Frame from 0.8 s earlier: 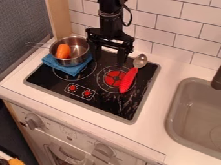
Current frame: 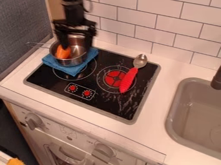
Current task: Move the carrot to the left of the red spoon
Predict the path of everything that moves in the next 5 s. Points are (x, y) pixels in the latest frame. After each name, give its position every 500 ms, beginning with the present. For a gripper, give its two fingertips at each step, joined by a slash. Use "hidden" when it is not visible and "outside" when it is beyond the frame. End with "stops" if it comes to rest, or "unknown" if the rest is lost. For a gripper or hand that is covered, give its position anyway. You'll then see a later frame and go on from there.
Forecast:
orange carrot: (63, 52) (63, 52) (63, 52) (64, 52) (71, 54) (85, 52) (104, 48) (118, 46) (115, 54) (112, 62) (112, 63)
black robot gripper: (65, 49)/(88, 49) (47, 48)/(70, 48) (49, 48)/(71, 48) (53, 50)/(74, 49) (61, 56)/(82, 55) (76, 56)/(96, 56) (97, 51)/(113, 54) (112, 49)/(127, 53) (107, 56)/(126, 61) (103, 63)/(124, 70) (103, 52)/(124, 59)

